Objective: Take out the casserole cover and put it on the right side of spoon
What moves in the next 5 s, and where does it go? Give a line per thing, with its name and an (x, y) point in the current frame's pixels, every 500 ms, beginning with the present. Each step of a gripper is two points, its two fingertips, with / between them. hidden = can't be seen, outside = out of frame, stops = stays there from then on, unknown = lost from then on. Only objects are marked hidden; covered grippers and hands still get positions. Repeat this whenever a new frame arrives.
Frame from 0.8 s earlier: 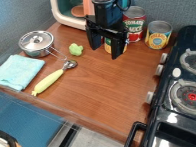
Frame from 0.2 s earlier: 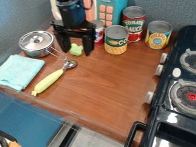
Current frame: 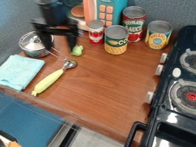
black robot gripper: (48, 49)/(72, 51) (30, 50)/(55, 51) (18, 50)/(43, 49) (15, 47)/(39, 45) (15, 44)/(38, 43) (22, 40)/(44, 38) (27, 36)/(49, 34) (28, 38)/(49, 36) (26, 39)/(47, 38) (28, 41)/(43, 40) (32, 43)/(39, 43)

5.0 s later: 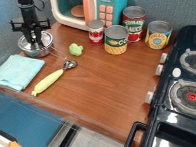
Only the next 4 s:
round silver pot lid: (36, 41) (35, 39) (34, 24) (43, 19) (68, 36) (95, 56) (105, 70) (96, 75) (93, 78)
black robot gripper: (32, 43)/(39, 43) (31, 41)/(39, 40) (30, 27)/(37, 26) (39, 22)/(46, 21) (63, 39)/(70, 38) (89, 58)/(97, 59) (100, 72)/(107, 74) (91, 78)/(98, 79) (88, 81)/(95, 83)

